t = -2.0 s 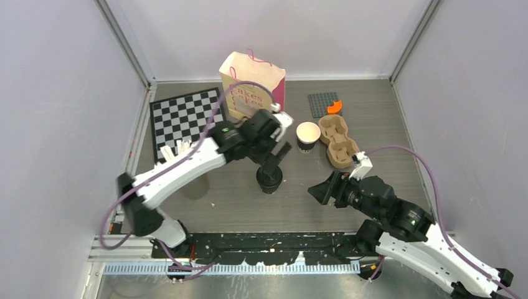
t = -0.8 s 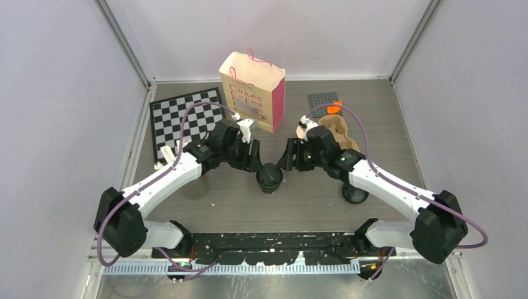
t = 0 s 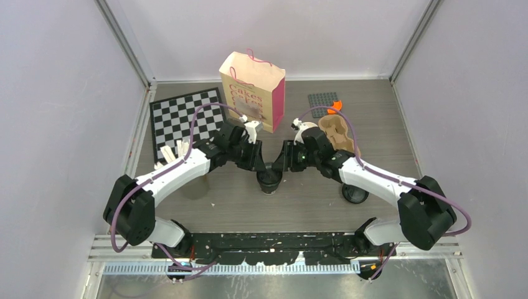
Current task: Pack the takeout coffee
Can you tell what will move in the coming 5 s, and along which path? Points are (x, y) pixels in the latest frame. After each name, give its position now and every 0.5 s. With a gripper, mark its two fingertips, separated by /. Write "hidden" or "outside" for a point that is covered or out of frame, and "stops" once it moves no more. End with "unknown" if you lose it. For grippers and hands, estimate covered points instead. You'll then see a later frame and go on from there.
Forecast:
robot's left gripper: (260, 167)/(264, 169) (261, 169)/(267, 170) (262, 169)/(267, 171) (262, 170)/(267, 171) (263, 172)/(268, 172) (263, 172)/(268, 172) (262, 173)/(267, 173) (260, 174)/(266, 174) (253, 179)/(265, 179) (250, 171)/(265, 174) (253, 170)/(265, 172)
robot's right gripper: (274, 167)/(281, 167) (276, 170)/(281, 170) (278, 170)/(281, 170) (278, 169)/(281, 170) (281, 174)/(290, 176) (279, 178)/(283, 180) (279, 179)/(282, 180) (276, 172)/(282, 173) (275, 172)/(285, 173) (280, 173)/(291, 174) (275, 188)/(286, 191)

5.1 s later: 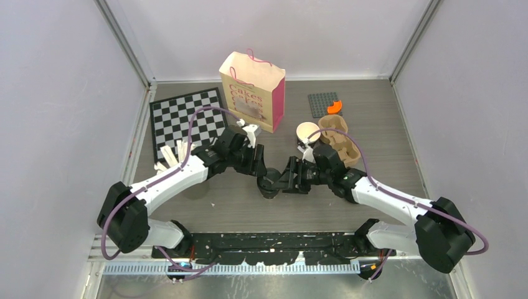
black lidded coffee cup: (269, 183) (268, 182) (268, 181) (267, 181) (282, 181) (295, 182) (296, 181) (296, 180) (293, 179) (281, 174) (274, 171)
robot's left gripper: (255, 169)/(266, 171) (258, 169)/(267, 171) (259, 169)/(267, 171) (262, 169)/(269, 171) (268, 161)/(280, 166) (263, 163)/(275, 168) (261, 165)/(273, 168) (256, 164)/(268, 165) (255, 166)/(267, 167) (248, 159)/(259, 156) (238, 156)/(252, 151)
robot's right gripper: (273, 187)/(282, 190) (270, 186)/(278, 190) (268, 188)/(274, 191) (270, 190)/(274, 192) (277, 174)/(286, 175) (289, 177)/(298, 177) (290, 177)/(309, 172) (288, 180)/(305, 172) (287, 182)/(303, 176) (279, 180)/(292, 173) (270, 177)/(281, 167)

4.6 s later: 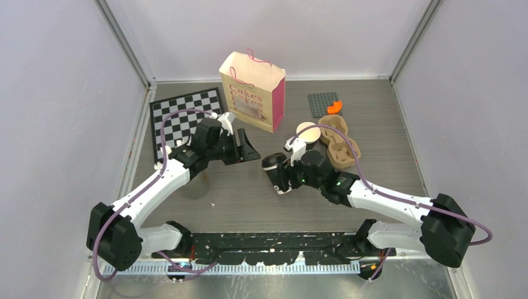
black lidded coffee cup: (277, 173) (273, 171) (271, 166) (269, 168) (267, 169) (266, 172) (266, 174) stops
robot's left gripper: (247, 158)/(259, 155) (236, 156)/(250, 150) (243, 158)/(255, 150) (247, 158)/(259, 150) (251, 163)/(259, 157) (252, 165)/(257, 162) (251, 166)/(256, 163) (251, 167)/(256, 165) (246, 171)/(256, 169) stops
robot's right gripper: (275, 179)/(287, 170) (270, 179)/(280, 168) (268, 175)/(278, 162) (267, 177)/(277, 163) (264, 178)/(274, 165) (263, 181)/(272, 168) (262, 186)/(274, 169) (267, 191)/(280, 174) (272, 184)/(287, 172) (272, 175)/(284, 172) (272, 175)/(279, 174)

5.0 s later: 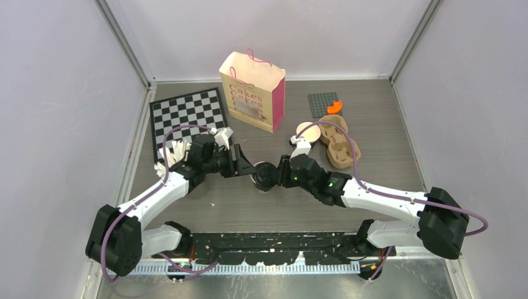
robot's left gripper: (247, 172)/(256, 170) (247, 169)/(258, 168) (246, 170)/(257, 169) (245, 168)/(255, 168) (247, 166)/(256, 166) (249, 164)/(257, 164) (252, 163)/(259, 163) (258, 169)/(263, 169) (262, 173)/(268, 172) (260, 171)/(265, 171) (262, 168)/(264, 168)
robot's right gripper: (273, 175)/(278, 174) (271, 171)/(275, 171) (269, 169)/(274, 168) (266, 164)/(274, 162) (267, 164)/(276, 161) (268, 161)/(275, 159) (266, 157)/(272, 156) (270, 161)/(275, 159) (272, 163)/(279, 160) (277, 163)/(281, 161) (280, 164)/(287, 161)

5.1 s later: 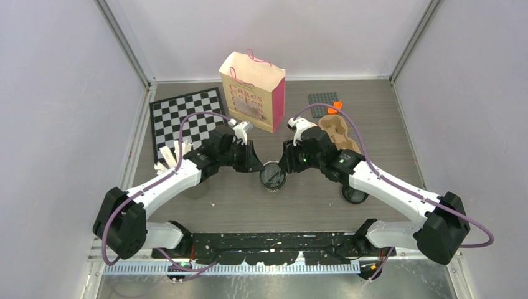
robot's left gripper: (262, 168)/(264, 168) (261, 168)/(264, 168) (261, 168)/(264, 168) (261, 168)/(264, 168) (258, 166)/(265, 167) (257, 168)/(264, 169) (258, 169)/(264, 169) (258, 169)/(264, 170) (252, 162)/(262, 163) (254, 163)/(264, 163) (256, 164)/(266, 164)

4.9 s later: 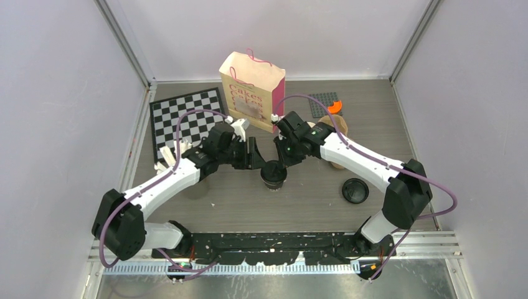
robot's left gripper: (256, 164)/(266, 164) (256, 165)/(265, 165) (260, 167)/(266, 167) (262, 167)/(268, 167) (262, 167)/(269, 168) (259, 173)/(267, 172) (261, 175)/(267, 173) (263, 175)/(267, 174) (260, 176)/(267, 174) (252, 165)/(261, 163) (256, 169)/(264, 168)
robot's right gripper: (281, 167)/(283, 166) (281, 167)/(283, 166) (279, 165)/(286, 163) (274, 166)/(286, 164) (273, 167)/(282, 166) (274, 167)/(282, 166) (274, 167)/(283, 166) (275, 168)/(283, 167) (273, 167)/(280, 165) (270, 170)/(280, 166) (271, 172)/(285, 168)

